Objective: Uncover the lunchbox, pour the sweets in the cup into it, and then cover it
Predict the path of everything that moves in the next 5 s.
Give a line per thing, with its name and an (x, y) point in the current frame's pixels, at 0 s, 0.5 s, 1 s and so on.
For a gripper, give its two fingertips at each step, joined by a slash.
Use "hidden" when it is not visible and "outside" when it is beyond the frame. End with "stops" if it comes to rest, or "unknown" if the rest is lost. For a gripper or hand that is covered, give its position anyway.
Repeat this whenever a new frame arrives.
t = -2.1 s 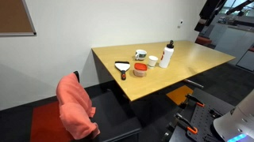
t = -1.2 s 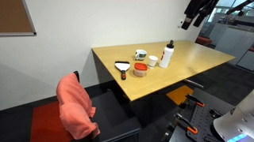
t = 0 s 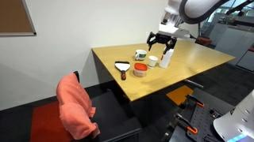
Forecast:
gripper: (163, 53)/(149, 50) (164, 55)/(150, 52) (158, 62)/(147, 58) (154, 66)/(144, 62) (154, 66)/(144, 62) (154, 67)/(144, 63) (152, 68)/(143, 65) (151, 68)/(144, 66) (150, 68)/(145, 67) (149, 69)/(147, 68) (147, 68)/(146, 68)

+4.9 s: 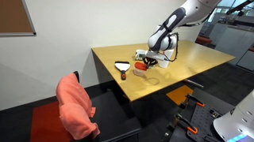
red lunchbox lid: (141, 66) (141, 65) (147, 65) (154, 65) (159, 70) (159, 75) stops
gripper: (147, 68)/(147, 68) (147, 67)/(146, 66) (150, 63)/(149, 63) (160, 66)/(159, 66) (166, 72)/(165, 72) (167, 76)/(164, 75) (168, 73)/(161, 68) (168, 66)/(161, 59) (162, 61)/(156, 54) (159, 63)/(154, 56) (156, 63)/(152, 57)

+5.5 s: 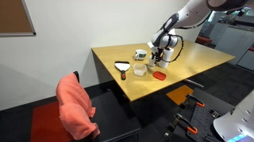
white paper cup: (152, 61) (151, 61) (150, 61) (154, 59) (156, 58) (155, 59) (155, 60) (156, 59) stops
gripper: (155, 63)/(153, 59) (154, 62)/(153, 61) (153, 62)/(153, 61) (159, 60)/(158, 60) (162, 55)/(161, 55) (159, 56)/(158, 56) (157, 58)/(157, 58) (158, 57)/(158, 57) (159, 54)/(159, 54) (157, 56)/(156, 56) (154, 57)/(154, 57)

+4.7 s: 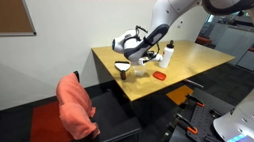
white paper cup: (157, 58) (156, 58) (156, 58) (156, 56) (155, 56) (151, 55) (148, 55) (145, 56) (143, 57) stops
gripper: (155, 57)/(155, 57) (153, 58)/(153, 58) (153, 59)/(152, 59) (153, 57)/(152, 57) (152, 56)/(151, 56) (149, 55)/(149, 55) (150, 52)/(150, 52) (148, 53)/(147, 53) (145, 55)/(145, 55) stops

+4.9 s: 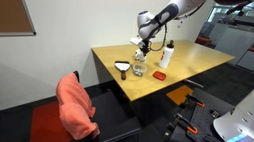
gripper: (145, 56)/(144, 56) (144, 57)/(144, 57) (142, 59)/(141, 58) (144, 56)/(141, 53) (150, 53)/(145, 49) (159, 58)/(153, 53) (165, 65)/(157, 60) (165, 65)/(157, 60) (168, 68)/(160, 64) (170, 71)/(161, 67) (170, 73)/(161, 69)

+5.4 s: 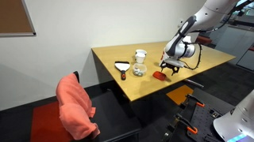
red lunchbox lid: (159, 75) (159, 75) (159, 75) (159, 75) (159, 75) (159, 75) (160, 75) (160, 75) (160, 74) (159, 70) (158, 66)
gripper: (172, 75)/(162, 71) (172, 77)/(162, 73) (172, 77)/(163, 74) (174, 77)/(164, 74) (172, 77)/(163, 74) (170, 77)/(163, 75) (169, 78)/(163, 76) (167, 77)/(164, 76) (166, 76)/(163, 75) (164, 73)/(162, 72) (165, 68)/(162, 67)

